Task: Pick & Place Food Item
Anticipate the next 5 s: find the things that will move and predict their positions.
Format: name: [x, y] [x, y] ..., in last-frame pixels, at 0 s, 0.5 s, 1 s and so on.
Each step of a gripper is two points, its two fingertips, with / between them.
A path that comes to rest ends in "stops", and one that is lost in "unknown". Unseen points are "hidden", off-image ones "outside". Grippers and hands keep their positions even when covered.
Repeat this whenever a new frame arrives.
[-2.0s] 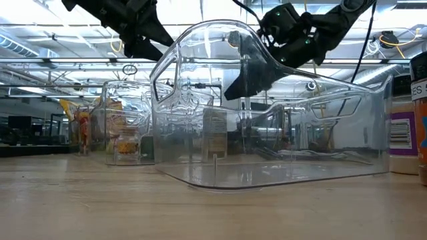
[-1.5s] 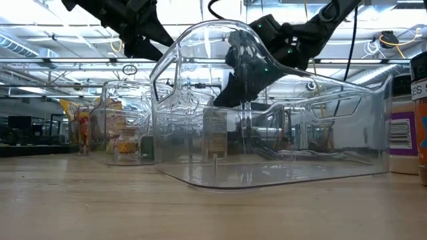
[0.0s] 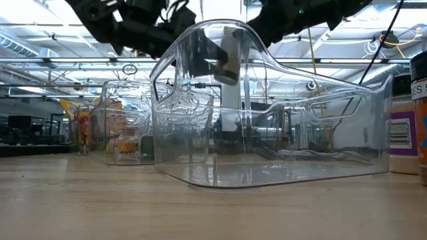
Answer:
brown spice jar with white label: [230, 55] [228, 45] [232, 36] [232, 23] [235, 28] [246, 36] [243, 42] [239, 48] [236, 53] [204, 41] [169, 63]
robot's left gripper: [221, 72]/[228, 58] [233, 73]/[239, 61] [236, 61]/[242, 48] [241, 46]/[244, 31] [243, 50]/[245, 36] [222, 75]/[228, 56] [214, 43]/[218, 24] [231, 53]/[236, 35] [237, 47]/[239, 34] [220, 22]/[223, 8] [160, 65]/[163, 54]
robot's right gripper: [239, 30]/[236, 40] [237, 21]/[233, 31] [246, 27]/[242, 37] [256, 19]/[253, 34] [228, 20]/[226, 37] [237, 32]/[235, 44] [234, 47]/[232, 58] [227, 50]/[225, 61] [227, 52]/[225, 62] [244, 57]/[238, 71] [265, 34]/[256, 48]

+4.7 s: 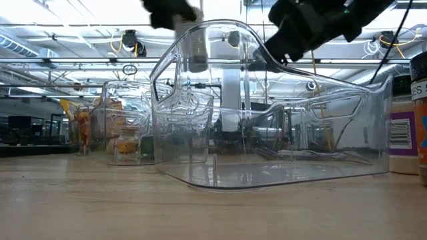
brown spice jar with white label: [191, 36] [154, 81] [124, 117] [122, 121] [119, 125] [126, 121] [128, 131] [130, 142] stops
robot's left gripper: [193, 33]/[197, 20] [144, 85]/[146, 76] [128, 109]/[132, 106] [121, 113]/[127, 112] [121, 111]/[129, 109] [143, 63]/[149, 50] [138, 70]/[146, 60] [129, 104]/[128, 100] [132, 120]/[132, 120] [160, 74]/[165, 61] [167, 67]/[173, 52]
robot's right gripper: [256, 50]/[249, 64] [265, 28]/[257, 43] [265, 27]/[257, 42] [265, 27]/[257, 42] [265, 28]/[257, 44] [289, 16]/[276, 38] outside/[293, 13] outside/[283, 23] [294, 0]/[276, 25] outside/[340, 29] outside/[402, 87]

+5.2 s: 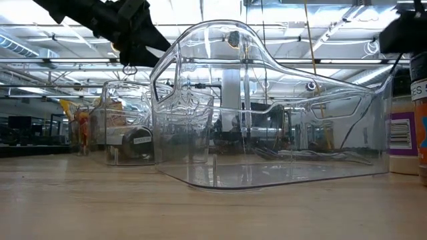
spice jar with purple label: [405, 125] [405, 125] [405, 125] [404, 125] [397, 113] [374, 87] [301, 30] [260, 43] [226, 53] [226, 56] [211, 52]
robot's left gripper: [167, 67]/[174, 51] [167, 67]/[174, 51] [167, 66]/[174, 51] [167, 66]/[174, 50] [167, 66]/[174, 51] [168, 65]/[175, 50] [180, 41]/[187, 22] [216, 32]/[222, 16] [229, 40]/[233, 22] [232, 45]/[236, 35] [222, 31]/[225, 21]
robot's right gripper: outside/[410, 111] outside/[413, 161] outside/[401, 165] outside/[390, 151] [421, 135]/[397, 140] [380, 86]/[368, 90] [299, 31]/[297, 37] [244, 49]/[243, 55] [228, 51]/[228, 57] [229, 55]/[229, 60] [233, 46]/[232, 55]

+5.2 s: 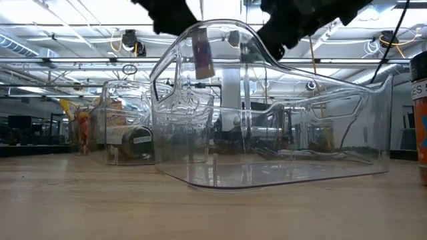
spice jar with purple label: [202, 49] [143, 83] [126, 110] [123, 123] [123, 130] stops
robot's left gripper: [199, 38]/[203, 30] [145, 69]/[152, 64] [125, 96]/[134, 93] [121, 111]/[131, 110] [121, 116]/[133, 115] [125, 101]/[134, 98] [125, 83]/[134, 75] [128, 78]/[137, 69] [128, 78]/[137, 68] [132, 72]/[141, 61] [133, 70]/[143, 59]
robot's right gripper: [249, 40]/[247, 52] [259, 32]/[255, 46] [259, 33]/[255, 47] [259, 33]/[255, 47] [259, 34]/[255, 47] [259, 33]/[255, 47] [271, 1]/[263, 20] outside outside outside outside

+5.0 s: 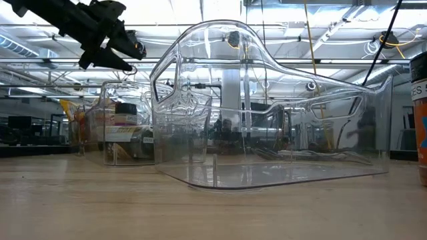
grey-white seasoning bottle: hidden hidden hidden [382, 51] [311, 36] [249, 51] [226, 53] [214, 42] [202, 28] [197, 16] [214, 13]
robot's left gripper: [133, 70]/[143, 59] [133, 70]/[143, 59] [134, 69]/[143, 59] [134, 69]/[143, 59] [150, 68]/[158, 60] [194, 63]/[200, 62] [213, 60]/[219, 59] [212, 65]/[218, 65] [217, 58]/[221, 54] [205, 27]/[202, 15] [232, 28]/[230, 14]
robot's right gripper: outside outside outside outside [331, 14]/[331, 24] [261, 30]/[263, 37] [240, 35]/[242, 41] [236, 23]/[237, 31] [244, 25]/[245, 35] [267, 26]/[269, 34] [248, 13]/[247, 28]

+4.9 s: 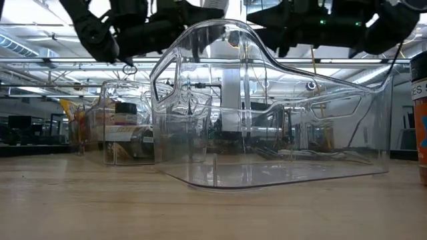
grey-white seasoning bottle: [213, 13] [218, 13] [224, 17] [226, 18] [230, 28] [235, 39] [238, 46] [238, 47] [238, 48] [231, 39] [191, 37]
robot's left gripper: [225, 26]/[223, 12] [238, 21]/[234, 6] [239, 28]/[235, 13] [240, 34]/[239, 21] [239, 50]/[238, 28] [207, 24]/[208, 3] [226, 38]/[227, 21] [237, 42]/[240, 23] [240, 39]/[241, 24] [235, 38]/[236, 26] [196, 26]/[198, 16]
robot's right gripper: [254, 14]/[253, 28] outside/[235, 18] outside/[235, 12] [228, 2]/[227, 21] [230, 9]/[230, 20] [240, 34]/[239, 44] [234, 42]/[234, 52] [234, 41]/[233, 51] [235, 45]/[234, 54] [235, 45]/[234, 54] [249, 21]/[245, 42]

